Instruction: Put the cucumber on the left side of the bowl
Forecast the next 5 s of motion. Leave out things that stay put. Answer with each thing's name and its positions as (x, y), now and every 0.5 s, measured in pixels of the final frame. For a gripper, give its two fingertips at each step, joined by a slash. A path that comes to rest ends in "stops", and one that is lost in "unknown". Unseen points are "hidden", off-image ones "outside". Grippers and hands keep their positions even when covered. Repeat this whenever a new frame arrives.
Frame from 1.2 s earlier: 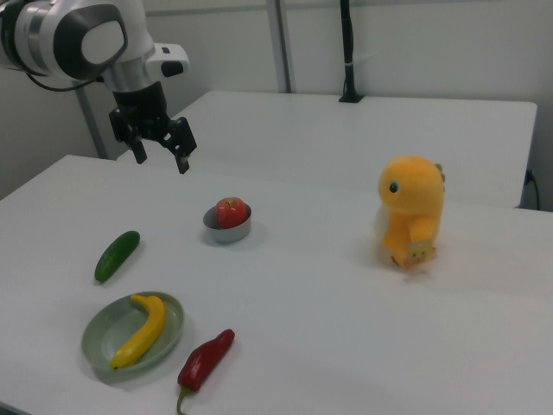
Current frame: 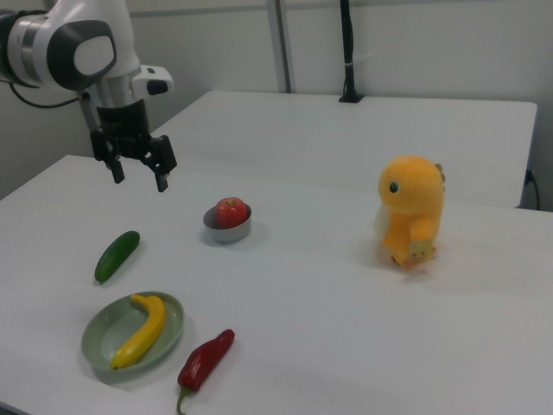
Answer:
green cucumber: (117, 256) (117, 256) (117, 256) (117, 256) (117, 256) (119, 254) (125, 247) (131, 239) (151, 230) (172, 220) (188, 216)
gripper: (163, 190)/(124, 182) (151, 212)/(112, 207) (134, 230)/(97, 227) (135, 246)/(100, 242) (137, 256)/(104, 252) (135, 262)/(102, 258) (129, 264)/(112, 263) (136, 254)/(119, 252) (170, 225)/(154, 222) (194, 223)/(178, 221) (198, 223)/(177, 220)

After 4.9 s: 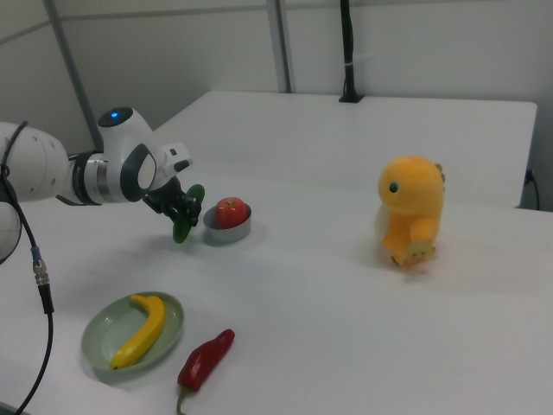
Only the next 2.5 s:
green cucumber: (188, 214) (189, 223) (189, 228) stops
gripper: (196, 223)/(180, 221) (200, 219)/(173, 216) (192, 191)/(163, 186) (170, 171)/(140, 161) (152, 173)/(122, 161) (163, 171)/(127, 161)

